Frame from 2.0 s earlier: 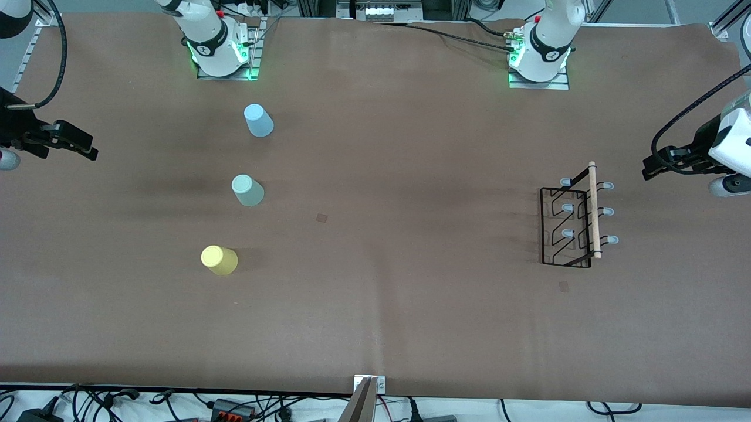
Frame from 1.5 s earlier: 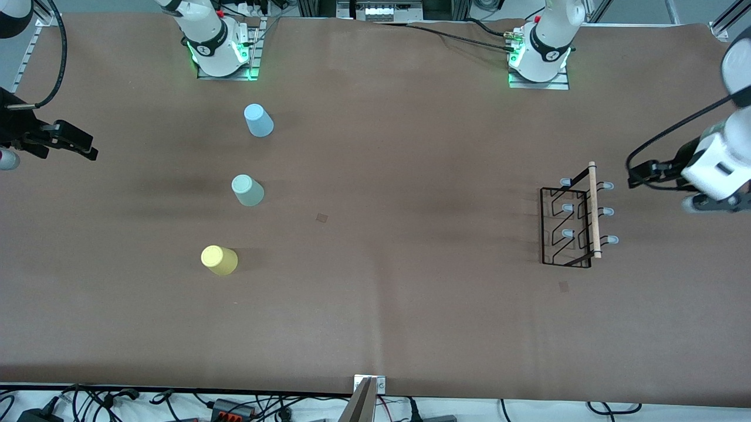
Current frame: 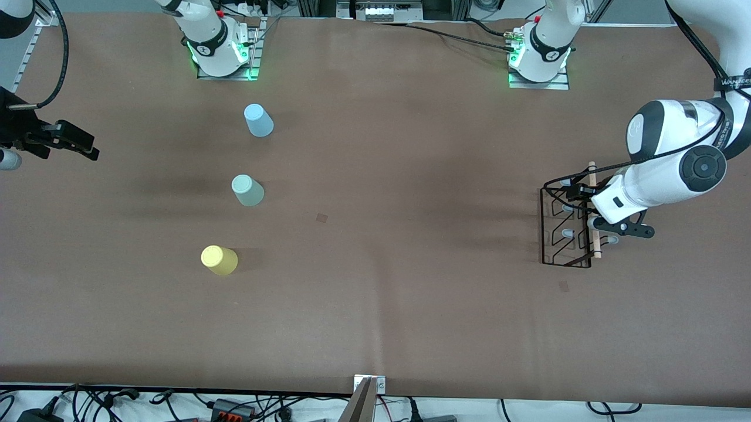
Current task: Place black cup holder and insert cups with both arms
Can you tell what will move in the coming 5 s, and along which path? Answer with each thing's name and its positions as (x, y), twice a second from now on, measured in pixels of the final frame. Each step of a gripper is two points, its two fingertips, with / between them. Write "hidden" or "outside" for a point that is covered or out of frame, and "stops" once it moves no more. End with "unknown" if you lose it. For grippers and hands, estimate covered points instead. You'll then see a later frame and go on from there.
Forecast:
black wire cup holder with wooden handle: (575, 219) (573, 218) (542, 212) (475, 199) (396, 185) (370, 191) (361, 195) (352, 186) stops
robot's left gripper: (571, 198)/(604, 204) (584, 203)/(592, 204) (563, 195)/(569, 196) (465, 173)/(472, 174) (395, 161)/(401, 161) (361, 167)/(367, 167) (350, 174)/(356, 174) (343, 166)/(349, 166) (339, 165)/(347, 164) (347, 177)/(367, 175) (415, 202)/(437, 197)
robot's right gripper: (50, 155)/(95, 156) (50, 155)/(95, 156) (50, 155)/(95, 156) (50, 155)/(95, 156) (48, 155)/(93, 157) (48, 155)/(93, 157) (48, 156)/(93, 158) (48, 156)/(93, 158) (48, 156)/(93, 158) (50, 157)/(95, 159) (105, 186)/(143, 186)

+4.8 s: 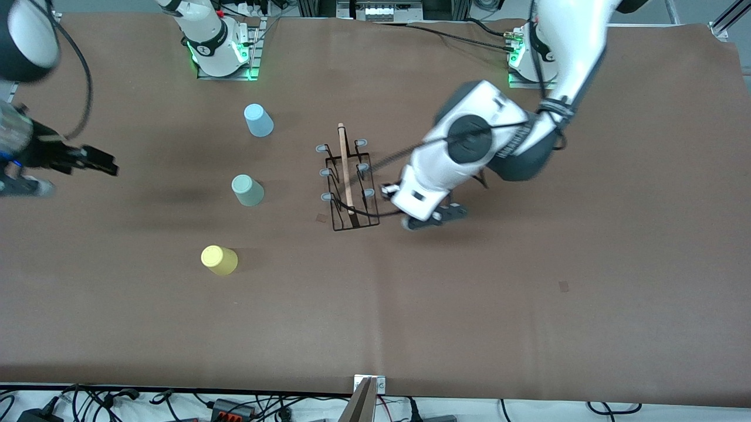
pale green cup: (248, 190) (248, 190) (248, 190) (248, 190) (248, 190) (248, 188) (255, 177) (292, 156) (316, 144) (323, 150) (327, 157)
robot's left gripper: (390, 197)/(411, 192) (431, 200)/(453, 195) (519, 212)/(545, 211) (601, 189)/(633, 189) (612, 180)/(656, 180) (644, 179)/(689, 175) (637, 170)/(681, 165) (632, 161)/(676, 156) (634, 166)/(678, 161) (641, 170)/(686, 164) (641, 170)/(686, 164)
robot's right gripper: (75, 172)/(117, 173) (148, 195)/(184, 192) (211, 201)/(244, 199) (219, 194)/(250, 193) (225, 187)/(256, 187) (232, 184)/(253, 185) (242, 167)/(264, 166) (280, 148)/(303, 146) (300, 137)/(323, 134) (306, 138)/(329, 135) (302, 151)/(334, 151)

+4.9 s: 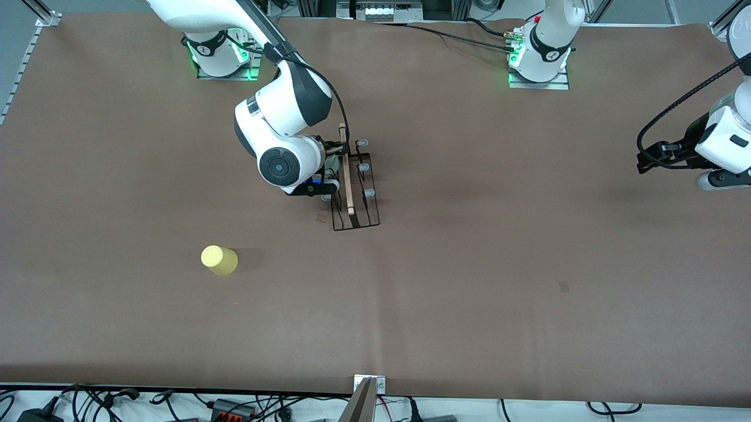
yellow cup: (219, 260) (219, 260) (219, 260) (219, 260) (218, 259) (243, 248) (290, 221) (322, 203) (327, 201) stops
robot's right gripper: (306, 147)/(337, 146) (231, 186)/(266, 195) (185, 244)/(217, 251) (190, 254)/(222, 260) (199, 255)/(223, 260) (219, 253)/(243, 254) (280, 214)/(306, 214) (305, 200)/(330, 199) (309, 194)/(334, 193) (308, 195)/(340, 195) (243, 206)/(282, 212)

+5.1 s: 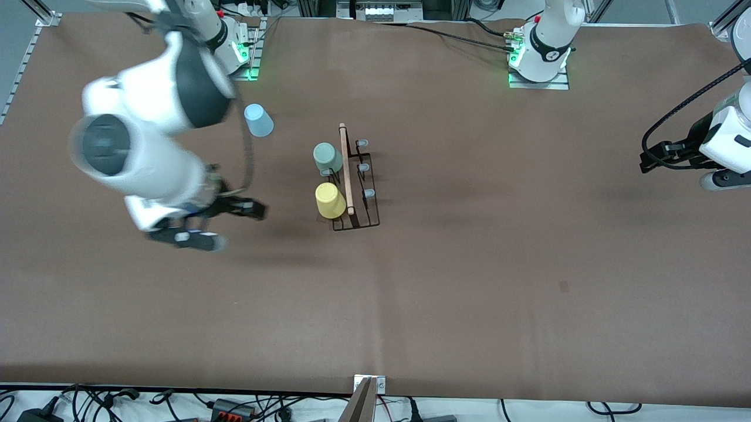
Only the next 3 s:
robot's right gripper: (222, 208)/(261, 216) (110, 220)/(149, 228) (39, 202)/(82, 207) (40, 179)/(86, 184) (48, 154)/(94, 156) (47, 149)/(93, 151) (49, 148)/(95, 149)

